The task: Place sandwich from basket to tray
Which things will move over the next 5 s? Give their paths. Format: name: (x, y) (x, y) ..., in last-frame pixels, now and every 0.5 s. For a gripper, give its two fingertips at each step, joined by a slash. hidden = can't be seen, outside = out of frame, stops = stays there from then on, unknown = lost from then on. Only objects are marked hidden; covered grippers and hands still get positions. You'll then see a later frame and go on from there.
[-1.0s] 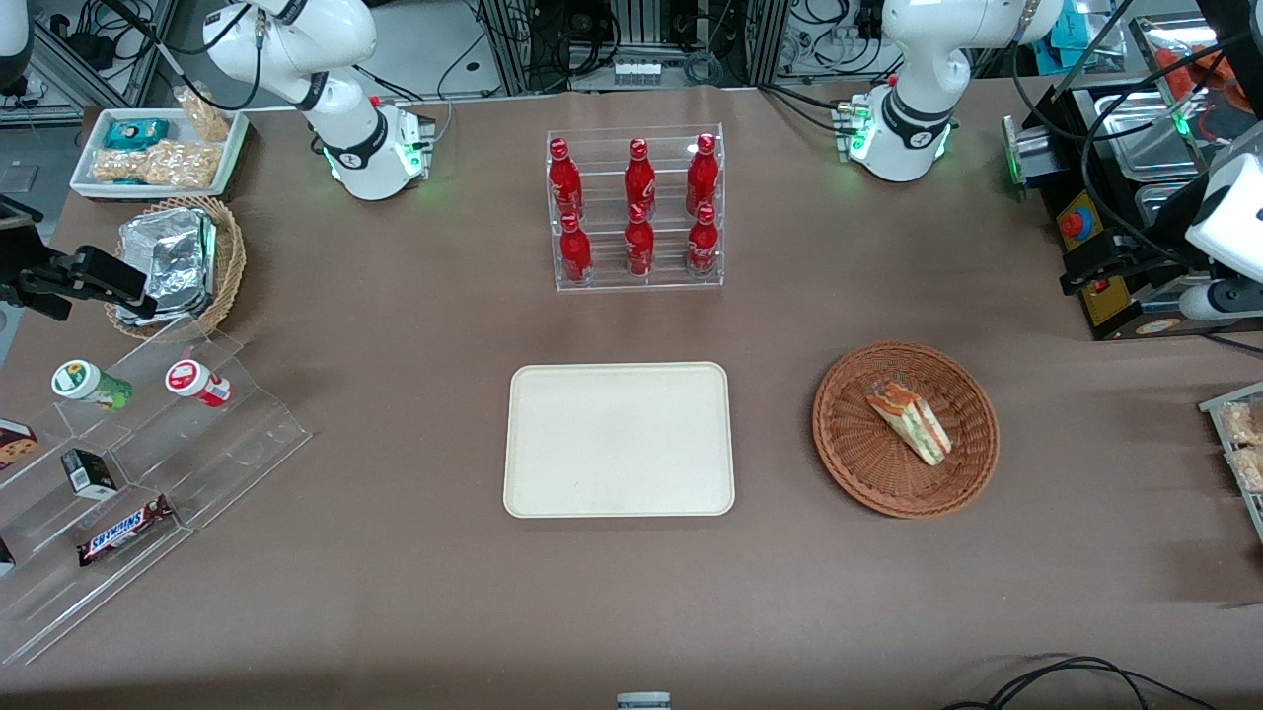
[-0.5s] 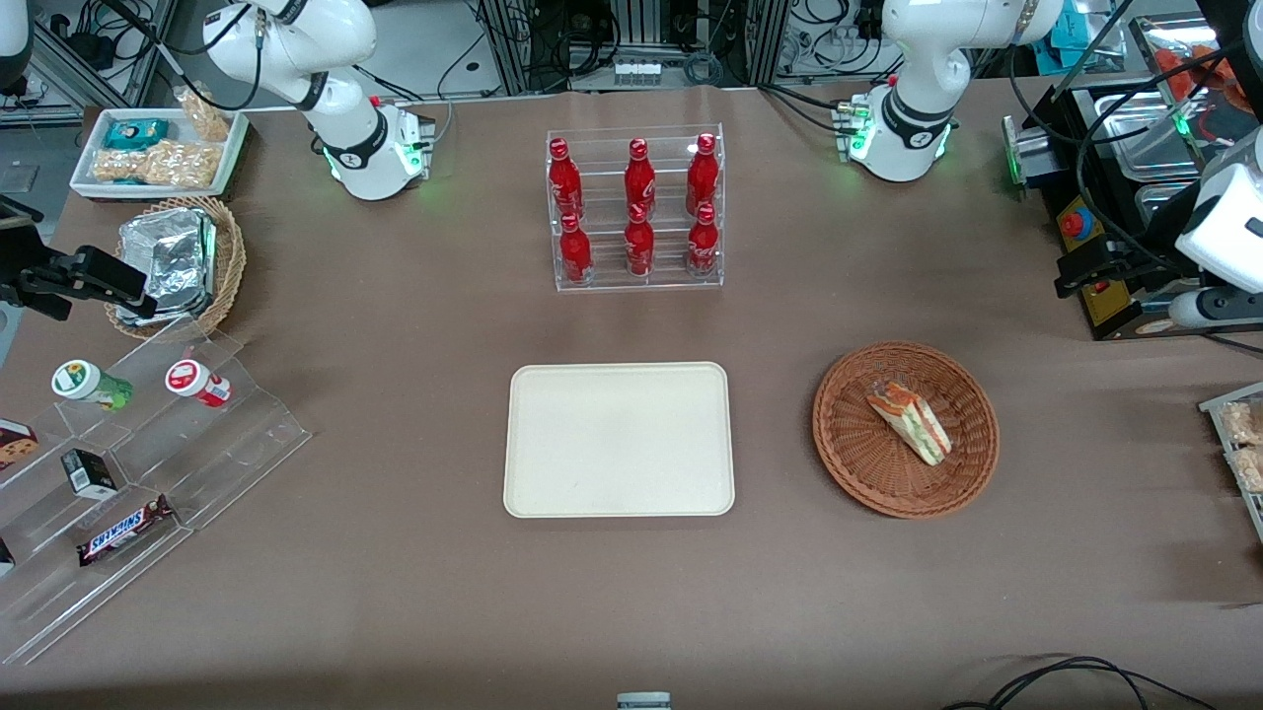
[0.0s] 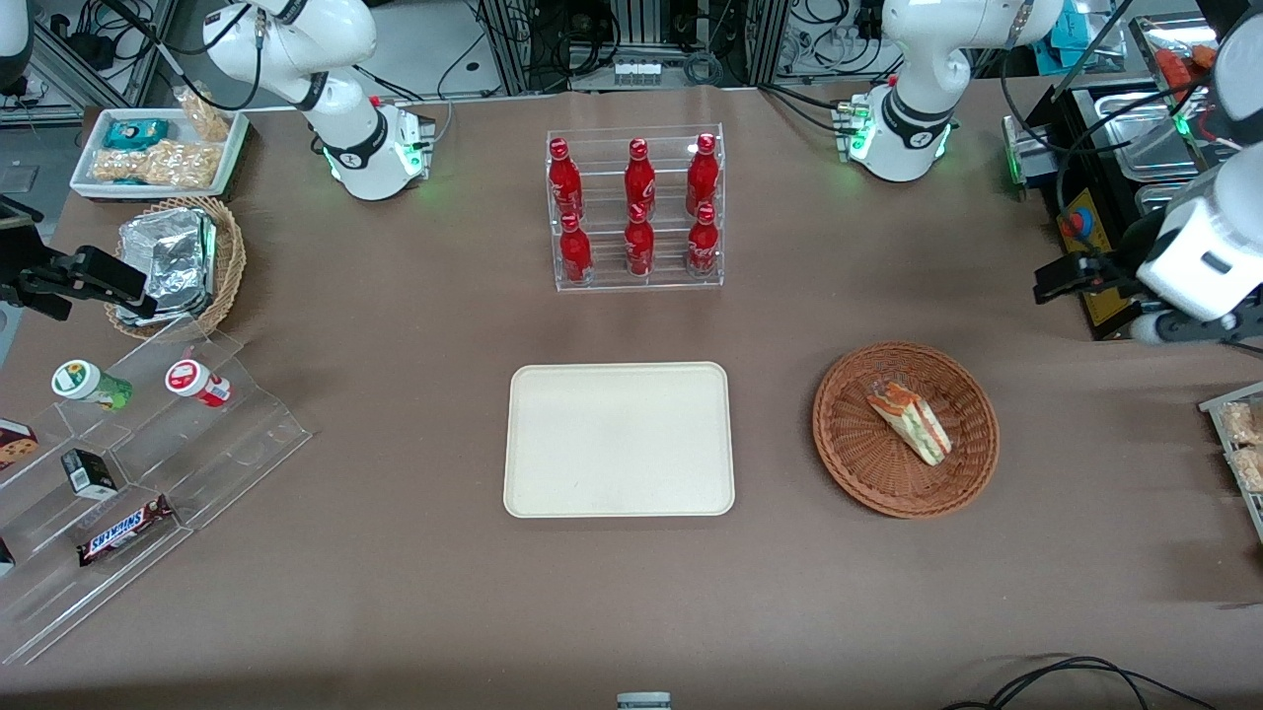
wrapped triangular sandwich: (910, 422) (910, 422) (910, 422) (910, 422) (912, 419) (897, 413) (804, 424) (711, 434) (641, 441) (625, 438) (620, 436)
gripper: (1038, 297)/(1114, 291) (963, 371)/(1024, 359) (925, 409)/(961, 368) (912, 427)/(937, 381) (908, 425)/(924, 394) (924, 404)/(930, 396) (806, 413)/(812, 409) (694, 431)/(701, 431) (636, 422)/(644, 422) (622, 420)/(630, 420) (604, 425)/(644, 420)

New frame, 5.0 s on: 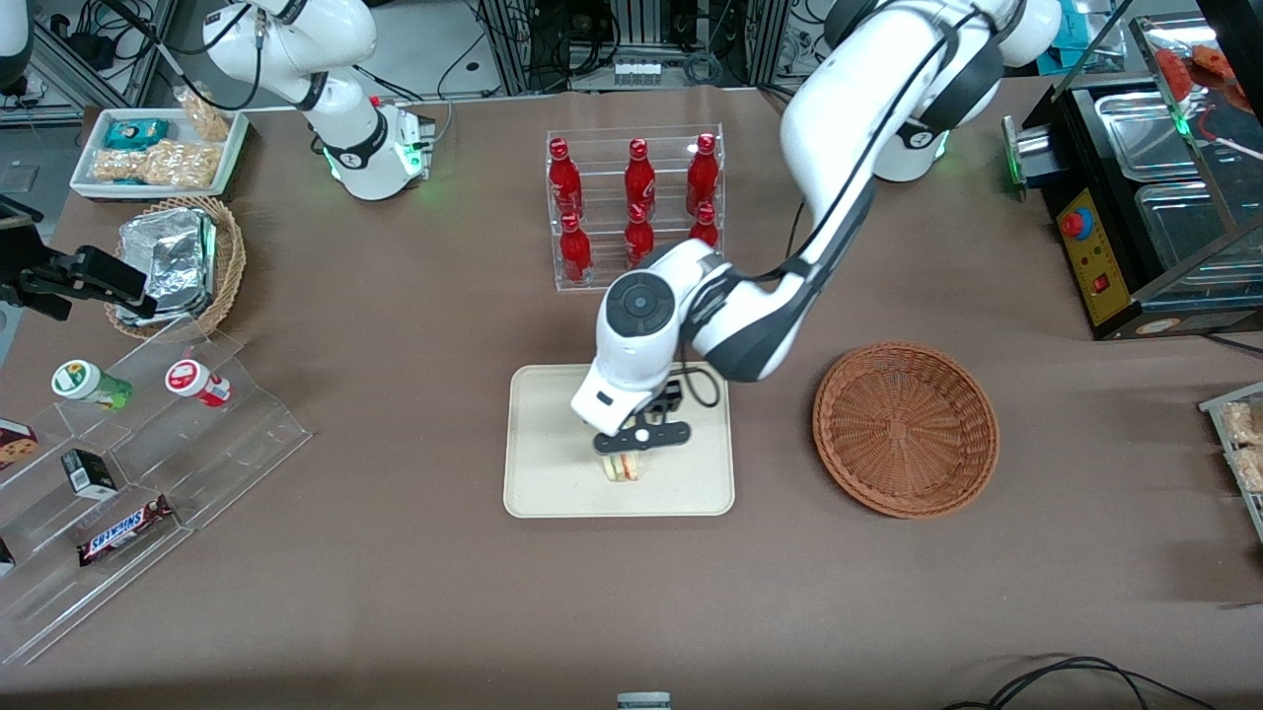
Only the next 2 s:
gripper: (608, 424)/(651, 418) (695, 404)/(757, 386) (848, 402)/(912, 380) (956, 340)/(1027, 328) (1021, 317)/(1098, 314)

